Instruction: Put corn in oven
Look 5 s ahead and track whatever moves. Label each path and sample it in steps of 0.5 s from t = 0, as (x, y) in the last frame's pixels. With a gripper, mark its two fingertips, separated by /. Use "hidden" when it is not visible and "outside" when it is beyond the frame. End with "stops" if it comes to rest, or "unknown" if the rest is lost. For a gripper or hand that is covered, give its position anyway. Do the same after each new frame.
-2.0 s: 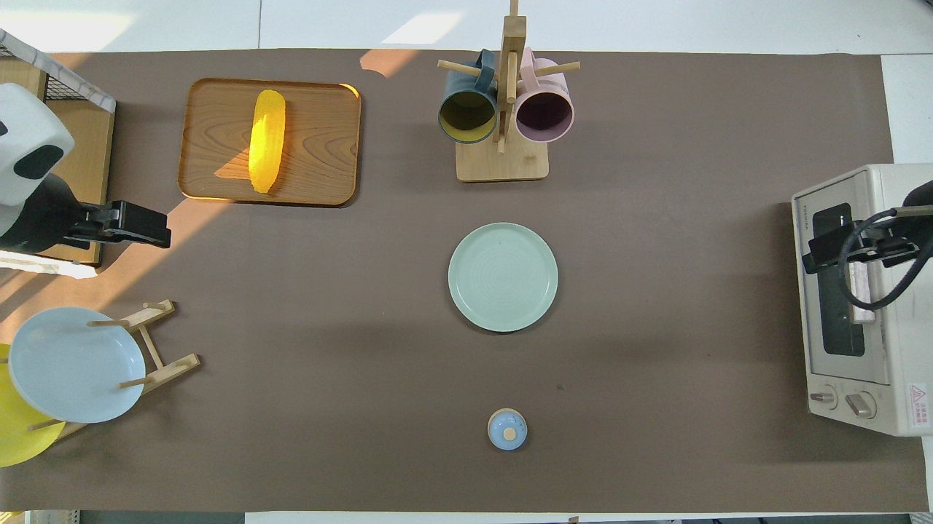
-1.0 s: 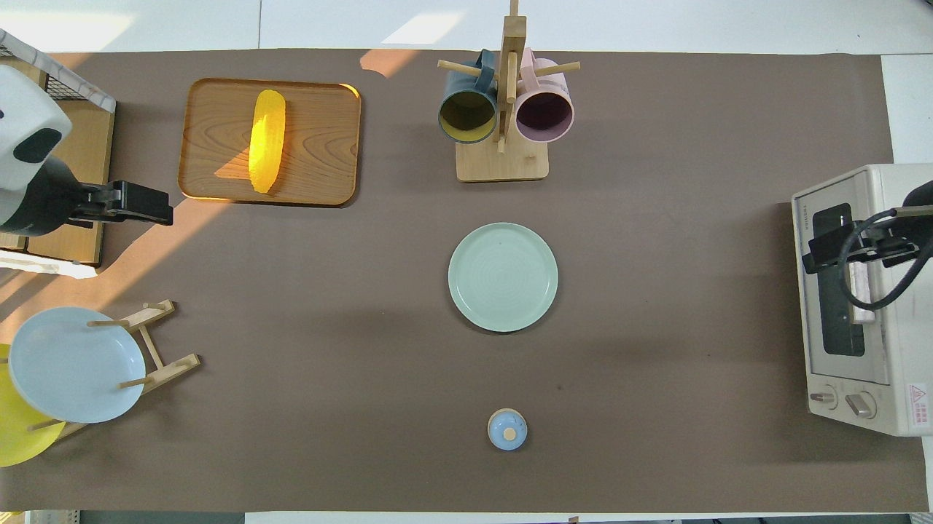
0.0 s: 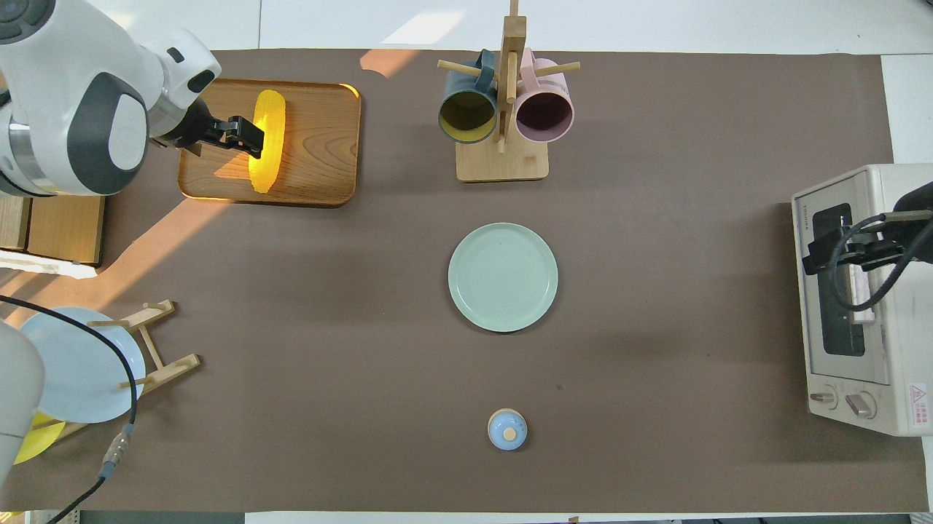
yellow corn cob: (267, 140) (267, 140) (267, 140) (265, 140) (261, 138) (263, 135) (292, 159) (363, 215) (425, 262) (479, 295) (506, 298)
oven door with glass window: (841, 277) (841, 277) (841, 277) (841, 277) (838, 277) (818, 279) (780, 282) (761, 284) stops
robot's left gripper: (251, 146)/(194, 145) (270, 129)/(219, 125) (272, 130)/(222, 120) (282, 138)/(234, 128) (275, 135)/(247, 129) (273, 129)/(242, 124) (318, 148)/(283, 147) (380, 207)/(345, 207) (439, 254)/(405, 253) (490, 280)/(458, 280) (517, 285)/(487, 285)
robot's right gripper: (865, 262)/(810, 265) (845, 261)/(843, 261) (854, 274)/(853, 274) (848, 277)/(847, 277) (848, 278)/(847, 278) (809, 279)/(808, 279) (725, 278)/(725, 278) (703, 279)/(703, 279) (686, 280)/(686, 280) (666, 261)/(666, 261) (685, 247)/(654, 247)

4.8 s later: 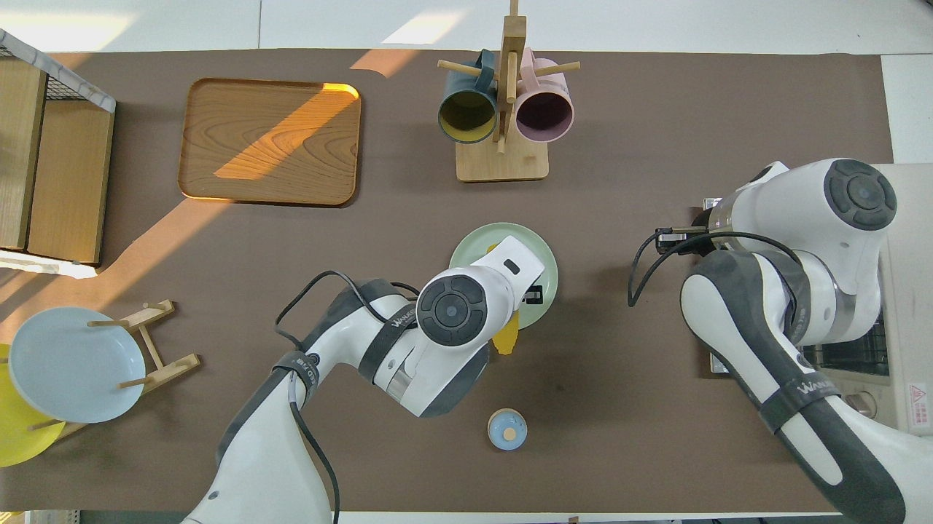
yellow corn cob: (506, 301) (507, 293) (507, 290) hidden hidden hidden (531, 282) (590, 264) (731, 253) (797, 260) (830, 273)
pale green plate: (503, 277) (503, 277) (503, 277) hidden (503, 277) (505, 277) (519, 273) (573, 261) (714, 250) hidden hidden
robot's left gripper: (516, 287)/(486, 288) (516, 276)/(473, 278) (420, 219)/(361, 224) (256, 188)/(188, 189) (180, 228)/(103, 230) (175, 233)/(99, 236) (173, 231)/(95, 232) (178, 234)/(100, 232) (172, 232)/(94, 232) stops
robot's right gripper: (677, 248)/(662, 248) (689, 247)/(651, 246) (676, 241)/(637, 242) (547, 240)/(493, 236) (481, 260)/(438, 256) (472, 272)/(444, 269) (467, 272)/(464, 272) (518, 256)/(517, 256) (661, 229)/(659, 229) (727, 264)/(725, 264) (756, 272)/(754, 273)

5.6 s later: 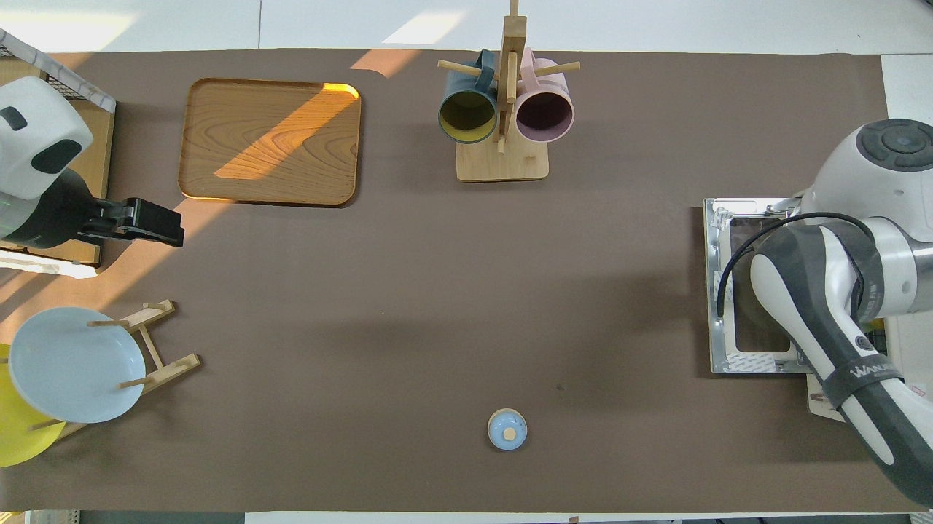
pale green plate: hidden hidden hidden (843, 291) (843, 291) (843, 291) (843, 291) (843, 291) (851, 291) hidden (878, 285)
oven door with glass window: (758, 285) (758, 285) (758, 285) (758, 285) (758, 285) (758, 285) (758, 285) (758, 285) (771, 283) (803, 279) (839, 277)
robot's right gripper: (783, 283)/(781, 283) (785, 293)/(783, 293) (803, 300)/(788, 303) (795, 294)/(778, 297) (736, 277)/(734, 277) (693, 284)/(693, 284) (701, 282)/(700, 282) (700, 282)/(700, 282) (704, 282)/(704, 282) (783, 272)/(783, 272) (863, 274)/(862, 274)

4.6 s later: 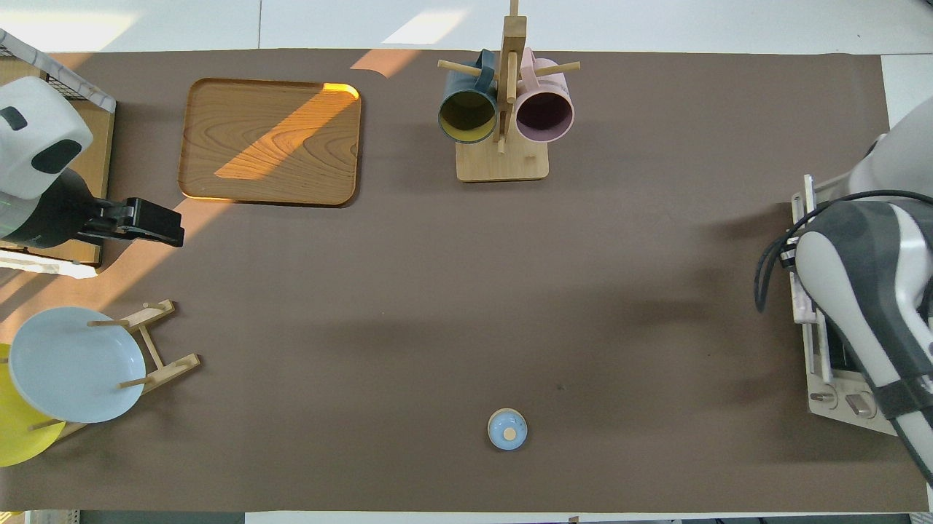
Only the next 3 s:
oven door with glass window: (812, 278) (841, 277) stops
robot's right gripper: (803, 271)/(802, 271) (872, 273)/(871, 273) (871, 258)/(835, 266) (887, 246)/(815, 258) (891, 247)/(819, 259) (890, 246)/(817, 258) (905, 247)/(831, 255)

